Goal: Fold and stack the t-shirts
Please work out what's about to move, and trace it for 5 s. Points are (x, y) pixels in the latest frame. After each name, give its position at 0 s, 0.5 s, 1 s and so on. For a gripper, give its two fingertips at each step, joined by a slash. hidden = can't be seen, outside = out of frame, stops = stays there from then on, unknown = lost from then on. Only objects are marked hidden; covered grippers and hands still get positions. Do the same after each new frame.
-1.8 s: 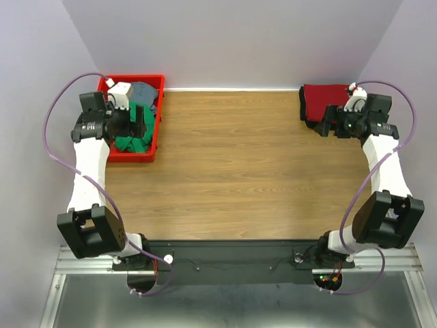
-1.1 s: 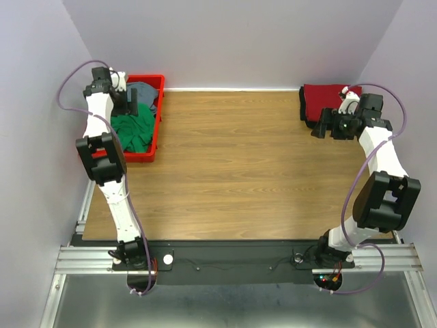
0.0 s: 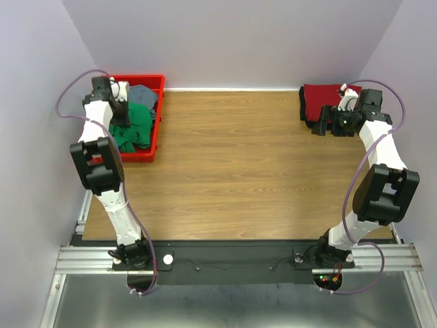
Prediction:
green t-shirt: (130, 127) (129, 129) (128, 131) (129, 133) (129, 134) (127, 131) (161, 118) (210, 114) (232, 149) (250, 178) (246, 167)
robot's left gripper: (129, 125)/(129, 125) (138, 88)/(138, 89) (117, 112)/(118, 112) (122, 133)/(135, 135) (125, 129)/(130, 130) (126, 125)/(126, 125) (128, 71)/(128, 71) (218, 102)/(218, 102) (203, 144)/(211, 155) (207, 172)/(214, 179) (203, 163)/(203, 163)
robot's right gripper: (313, 131)/(331, 132) (313, 129)/(332, 130) (312, 130)/(331, 131) (312, 134)/(330, 134) (312, 134)/(330, 134) (311, 137)/(329, 137) (311, 137)/(329, 137) (312, 134)/(331, 134) (305, 150)/(322, 149) (280, 166)/(294, 166) (284, 152)/(284, 152)

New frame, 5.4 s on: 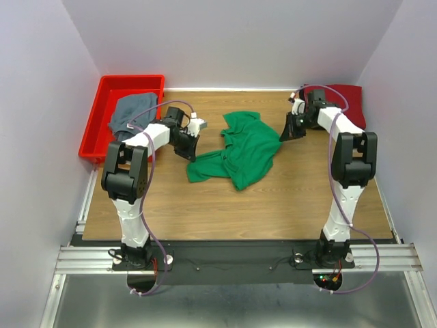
green t-shirt: (241, 151) (247, 164) (250, 171) (254, 170) (254, 170) (247, 173) (223, 179) (220, 188) (222, 178) (227, 147) (234, 149)
robot's left gripper: (194, 160)/(194, 160) (205, 128)/(211, 131) (253, 137)/(260, 142) (260, 137)/(271, 145) (269, 144)/(276, 150) (271, 137)/(271, 137) (211, 170)/(211, 170) (182, 205)/(182, 205) (182, 201)/(182, 201) (178, 137)/(178, 137) (169, 149)/(169, 149)
robot's right gripper: (280, 141)/(280, 141) (282, 178)/(282, 178) (284, 187)/(289, 185) (301, 150)/(312, 150) (306, 148)/(317, 148) (311, 148)/(322, 150) (293, 145)/(304, 145) (244, 153)/(253, 148) (242, 154)/(242, 154) (300, 114)/(300, 114) (319, 134)/(319, 134)

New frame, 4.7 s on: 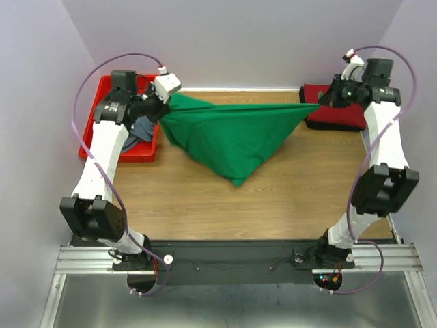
green t-shirt: (232, 133) (235, 160) (236, 171) (236, 171) (234, 170) stops
robot's left gripper: (170, 110)/(170, 110) (168, 180)/(168, 180) (160, 180)/(164, 193) (162, 177)/(167, 186) (165, 174)/(170, 181) (167, 172)/(171, 176) (168, 171)/(172, 175) (168, 176)/(172, 180) stops
robot's right gripper: (321, 102)/(321, 102) (299, 169)/(302, 169) (299, 175)/(310, 169) (287, 186)/(295, 180) (283, 182)/(290, 177) (283, 170)/(289, 166) (283, 174)/(289, 171) (284, 182)/(287, 180) (291, 200)/(291, 200) (282, 182)/(288, 177) (274, 186)/(280, 181)

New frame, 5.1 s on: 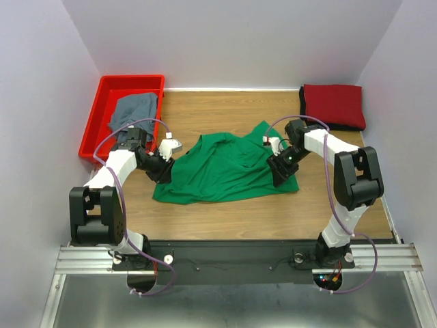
robot's left gripper: (168, 177)/(171, 181) (168, 179)/(171, 183) (167, 180)/(171, 183) (167, 179)/(171, 184) (166, 177)/(172, 186) (166, 177)/(171, 185) (172, 188)/(172, 188) (170, 205)/(170, 210) (173, 190)/(174, 194) (182, 173)/(184, 175) (178, 162)/(181, 169)
robot's right gripper: (274, 186)/(280, 181) (274, 186)/(278, 182) (286, 201)/(287, 199) (292, 205)/(295, 199) (293, 215)/(296, 209) (298, 209)/(298, 209) (299, 208)/(299, 208) (302, 207)/(302, 207) (303, 210)/(303, 210) (301, 204)/(301, 204) (296, 197)/(296, 197)

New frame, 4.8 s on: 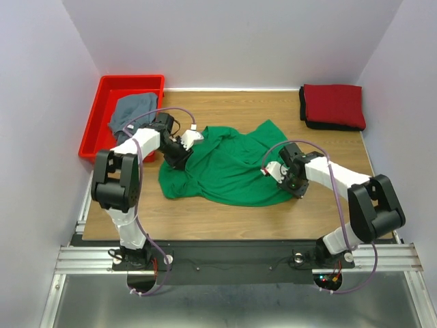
green t-shirt: (231, 167) (232, 168) (232, 168) (233, 169) (233, 169) (233, 169) (233, 169) (233, 169) (233, 166) (234, 153) (234, 148)
robot's left gripper: (181, 165)/(184, 170) (173, 169)/(177, 177) (171, 169)/(174, 178) (169, 171)/(173, 179) (166, 178)/(169, 188) (170, 179)/(168, 190) (177, 179)/(172, 191) (177, 186)/(174, 192) (174, 169)/(174, 169) (165, 126)/(165, 126) (128, 117)/(128, 117)
robot's right gripper: (298, 197)/(298, 197) (295, 208)/(299, 198) (298, 214)/(301, 208) (297, 214)/(299, 208) (298, 208)/(298, 208) (298, 208)/(298, 208) (298, 208)/(298, 208) (298, 208)/(298, 208) (299, 200)/(299, 200) (315, 150)/(315, 150) (361, 117)/(361, 117)

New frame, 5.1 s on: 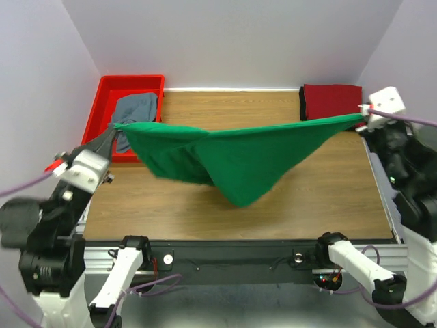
green t-shirt: (232, 154) (246, 195) (252, 206) (255, 209) (259, 213) (247, 215) (237, 210) (239, 176) (238, 165) stops
robot's left gripper: (117, 121)/(117, 121) (118, 147)/(118, 147) (142, 126)/(142, 126) (117, 123)/(117, 123) (81, 186)/(81, 186) (150, 150)/(150, 150) (170, 152)/(170, 152) (181, 106)/(181, 106) (178, 97)/(189, 104) (178, 123)/(185, 128) (173, 159)/(178, 162)
robot's right gripper: (378, 112)/(378, 112) (396, 121)/(396, 121) (340, 122)/(340, 122) (387, 108)/(387, 108) outside (340, 136)/(340, 136) (301, 157)/(301, 157) (303, 123)/(303, 123) (295, 116)/(308, 107) (300, 132)/(306, 128) (298, 162)/(302, 159)

